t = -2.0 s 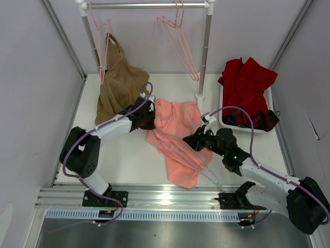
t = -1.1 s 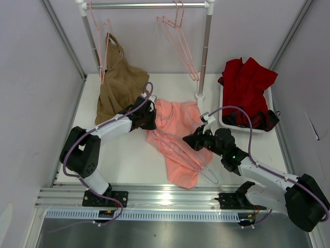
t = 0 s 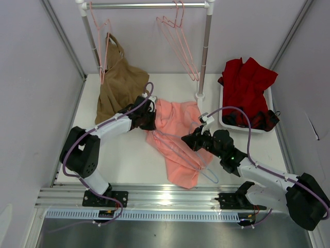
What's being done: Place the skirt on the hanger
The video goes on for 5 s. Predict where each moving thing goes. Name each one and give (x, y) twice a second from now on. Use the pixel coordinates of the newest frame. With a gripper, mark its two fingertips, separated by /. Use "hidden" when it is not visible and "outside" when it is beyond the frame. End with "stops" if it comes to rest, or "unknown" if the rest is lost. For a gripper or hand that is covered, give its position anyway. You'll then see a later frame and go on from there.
light blue hanger: (186, 150) (186, 150) (186, 150) (186, 150) (186, 149) (186, 148) (185, 148) (184, 145) (184, 143) (183, 142) (181, 141)
robot's left gripper: (155, 128)/(155, 128) (153, 127)/(156, 127) (152, 127)/(157, 128) (151, 127)/(156, 128) (150, 127)/(157, 128) (150, 125)/(158, 126) (151, 125)/(159, 126) (152, 126)/(160, 127) (154, 125)/(161, 126) (155, 124)/(162, 125) (157, 123)/(163, 124)
robot's right gripper: (182, 137)/(183, 137) (183, 136)/(183, 136) (182, 136)/(183, 136) (183, 136)/(183, 135) (183, 135)/(183, 135) (183, 134)/(183, 134) (182, 134)/(182, 133) (179, 132)/(180, 131) (179, 129)/(179, 129) (178, 128)/(178, 128) (176, 127)/(176, 126)

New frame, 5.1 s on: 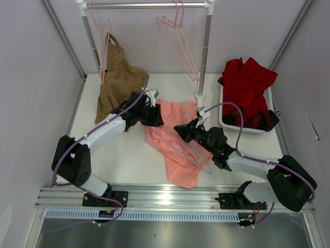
salmon pink skirt: (179, 141) (178, 141) (178, 141) (177, 141) (173, 144) (172, 148) (172, 150) stops
light blue hanger: (181, 141) (178, 139) (175, 136) (175, 130) (177, 116) (175, 107) (170, 105) (168, 105) stops
robot's left gripper: (157, 122)/(163, 124) (152, 115)/(160, 117) (142, 111)/(151, 113) (148, 111)/(156, 115) (154, 88)/(160, 98) (157, 92)/(160, 104) (161, 98)/(163, 109) (163, 101)/(164, 108) (160, 102)/(162, 109) (158, 98)/(160, 107) (160, 99)/(160, 106)
robot's right gripper: (175, 126)/(175, 126) (172, 123)/(172, 123) (168, 122)/(168, 122) (169, 119)/(169, 118) (167, 101)/(167, 101) (165, 92)/(165, 92) (160, 94)/(160, 93) (159, 93)/(159, 93) (156, 92)/(156, 92) stops

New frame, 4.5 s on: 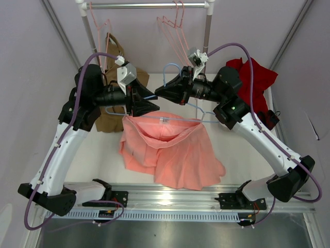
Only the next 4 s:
salmon pink skirt: (171, 150) (172, 151) (172, 152) (168, 147) (153, 134) (141, 111) (137, 91) (139, 94) (140, 96)
light blue hanger: (166, 103) (166, 105) (164, 106) (152, 103) (133, 93) (123, 66) (123, 41) (123, 44) (123, 44)
robot's left gripper: (158, 98)/(160, 107) (160, 100)/(160, 105) (159, 103)/(159, 103) (150, 101)/(150, 101) (131, 93)/(131, 93) (120, 57)/(120, 57) (121, 27)/(121, 27) (125, 37)/(125, 37) (112, 44)/(127, 42)
robot's right gripper: (155, 91)/(155, 91) (155, 93)/(156, 93) (155, 96)/(155, 95) (157, 92)/(165, 81) (176, 76)/(192, 69) (188, 72)/(205, 68) (191, 72)/(208, 68) (190, 78)/(207, 74) (191, 86)/(208, 83)

